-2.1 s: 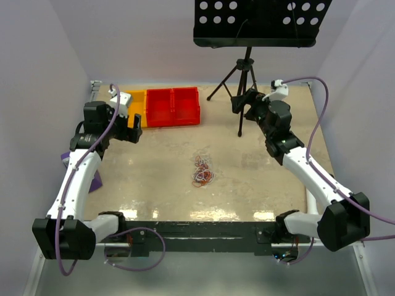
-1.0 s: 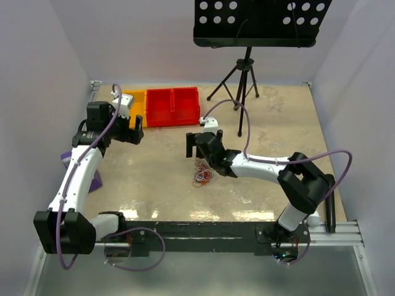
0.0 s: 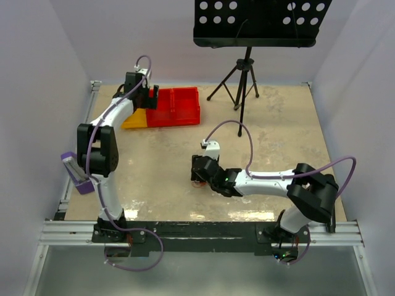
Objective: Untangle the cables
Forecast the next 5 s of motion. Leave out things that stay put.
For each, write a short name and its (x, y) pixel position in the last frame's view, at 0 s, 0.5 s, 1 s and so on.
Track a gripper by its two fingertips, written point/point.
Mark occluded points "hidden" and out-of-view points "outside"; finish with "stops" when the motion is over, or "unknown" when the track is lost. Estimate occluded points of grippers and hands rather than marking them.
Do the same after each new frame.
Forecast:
red and yellow bin tray: (162, 108) (162, 108) (161, 127) (167, 143) (170, 140) (173, 141) (177, 148) (178, 148) (181, 147) (185, 148) (186, 151)
tangled cable bundle: (201, 173) (199, 175) (199, 176) (202, 183) (202, 186) (201, 190) stops
thin white cable: hidden hidden (199, 175) (202, 182) (202, 185) (201, 189) stops
robot's left gripper: (135, 101)/(154, 104) (143, 108)/(149, 109) (141, 126)/(147, 126) (147, 138)/(153, 139) (151, 134)/(156, 135) (157, 142)/(162, 142) (158, 148)/(176, 152) (156, 137)/(173, 144) (136, 124)/(154, 131) (138, 136)/(150, 142) (144, 148)/(151, 152)
robot's right gripper: (192, 170)/(204, 168) (190, 172)/(201, 171) (188, 160)/(206, 159) (201, 145)/(217, 147) (194, 169)/(209, 168) (185, 177)/(200, 176) (204, 155)/(219, 157) (213, 161)/(221, 161) (219, 157)/(225, 158) (224, 154)/(231, 155) (219, 154)/(231, 156)

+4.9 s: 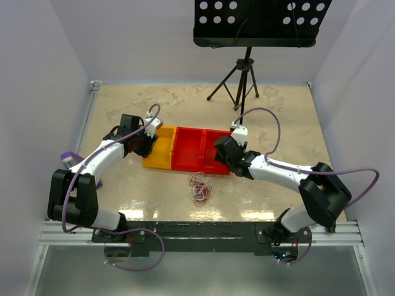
red and yellow bin tray: (187, 150) (176, 160) (180, 157) (178, 156) stops
robot's left gripper: (144, 147)/(151, 152) (135, 148)/(150, 159) (138, 150)/(150, 159) (144, 154)/(155, 163) (151, 156)/(162, 166) (158, 159)/(168, 170) (157, 148)/(170, 162) (151, 146)/(165, 161) (151, 148)/(165, 164) (152, 151)/(165, 167) (151, 151)/(164, 167)
robot's right gripper: (219, 153)/(231, 156) (206, 173)/(220, 173) (211, 157)/(223, 159) (212, 150)/(226, 153) (211, 144)/(225, 146) (211, 138)/(225, 140) (208, 129)/(226, 132) (179, 174)/(192, 173) (177, 182)/(189, 181) stops

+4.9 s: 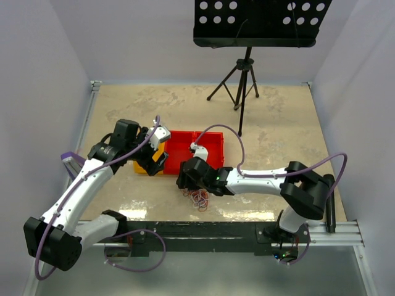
tangled cable bundle: (196, 195) (195, 195) (186, 193) (165, 183) (167, 183) (175, 185) (173, 184) (169, 182) (169, 178) (168, 177) (166, 176)
thin white cable: (196, 194) (193, 192) (184, 187) (168, 175) (168, 176) (171, 175) (170, 174) (166, 171) (166, 168) (165, 167) (162, 165)
robot's left gripper: (151, 151)/(164, 167) (150, 150)/(163, 167) (151, 146)/(164, 163) (159, 153)/(168, 175) (170, 162)/(174, 183) (173, 161)/(178, 174) (175, 167)/(175, 168) (174, 165)/(174, 165) stops
robot's right gripper: (177, 182)/(187, 181) (179, 182)/(179, 182) (168, 167)/(168, 167) (170, 161)/(170, 161) (167, 156)/(167, 156) (166, 147)/(166, 147) (160, 133)/(160, 133) (178, 167)/(193, 163) (171, 186)/(185, 177) (159, 184)/(174, 174) (153, 175)/(164, 170)

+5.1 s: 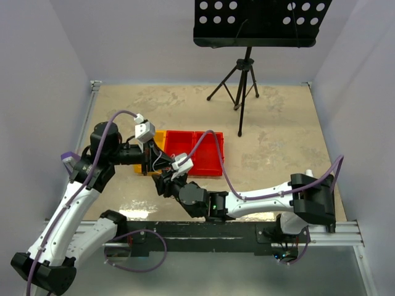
tangled cable bundle: (166, 176) hidden hidden (154, 153) (162, 185) (156, 162) (157, 172) (161, 175) (167, 175) (176, 176) (188, 184)
thin white cable: (161, 164) (158, 151) (150, 137) (139, 129) (146, 138) (143, 141) (144, 144) (144, 145) (142, 142) (139, 134) (138, 124)
robot's left gripper: (175, 163)/(175, 163) (173, 141)/(173, 141) (162, 114)/(162, 114) (151, 106)/(151, 106) (157, 116)/(157, 116) (157, 120)/(157, 120) (158, 122)/(158, 122) (158, 123)/(158, 123) (157, 124)/(157, 124) (142, 102)/(142, 102) (64, 66)/(64, 66)
robot's right gripper: (152, 175)/(161, 170) (153, 183)/(161, 179) (157, 191)/(170, 184) (168, 196)/(181, 189) (164, 190)/(174, 183) (164, 189)/(173, 183) (169, 183)/(172, 182) (168, 184)/(174, 181) (171, 182)/(171, 181) (187, 187)/(187, 187) (206, 197)/(206, 197)

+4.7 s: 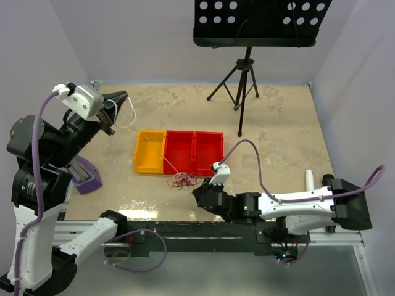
tangled cable bundle: (184, 181) (191, 186) (199, 191) (200, 192) (200, 192) (200, 192) (200, 192) (200, 192) (199, 191) (194, 186) (191, 184)
thin white cable: (135, 123) (140, 125) (145, 127) (150, 118) (150, 126) (152, 138) (155, 142) (150, 147) (147, 151) hidden hidden
robot's left gripper: (124, 91)/(124, 91) (51, 63)/(51, 63) (120, 91)/(120, 91) (143, 98)/(143, 98) (147, 109)/(147, 109) (151, 125)/(151, 125) (148, 140)/(148, 140) (144, 135)/(158, 141) (173, 146)/(182, 160) (185, 158)/(187, 177) (189, 169)/(185, 186)
robot's right gripper: (194, 191)/(194, 191) (208, 198)/(208, 198) (204, 195)/(204, 195) (201, 195)/(201, 195) (201, 195)/(201, 195) (201, 195)/(201, 195) (201, 196)/(201, 196) (201, 196)/(201, 196) (199, 196)/(199, 196) (199, 187)/(199, 187) (191, 184)/(191, 184)

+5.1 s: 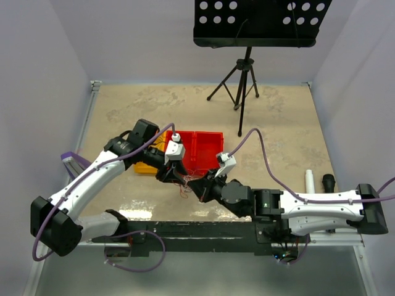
tangled cable bundle: (189, 184) (186, 191) (184, 190) (182, 186) (177, 182) (171, 184) (170, 181) (170, 180) (175, 177) (182, 181) (189, 185)
robot's left gripper: (187, 175)/(185, 182) (186, 167)/(186, 167) (181, 162)/(181, 162) (181, 156)/(181, 156) (179, 152)/(179, 152) (179, 153)/(179, 153) (179, 153)/(179, 153) (178, 151)/(178, 151) (175, 148)/(175, 148) (148, 116)/(148, 116) (159, 149)/(159, 149)
robot's right gripper: (189, 182)/(189, 182) (190, 183)/(196, 182) (190, 189)/(200, 187) (187, 192)/(196, 190) (186, 188)/(192, 186) (182, 182)/(190, 180) (177, 184)/(184, 182) (179, 184)/(181, 184) (186, 180)/(186, 180) (195, 180)/(195, 180) (198, 186)/(198, 186)

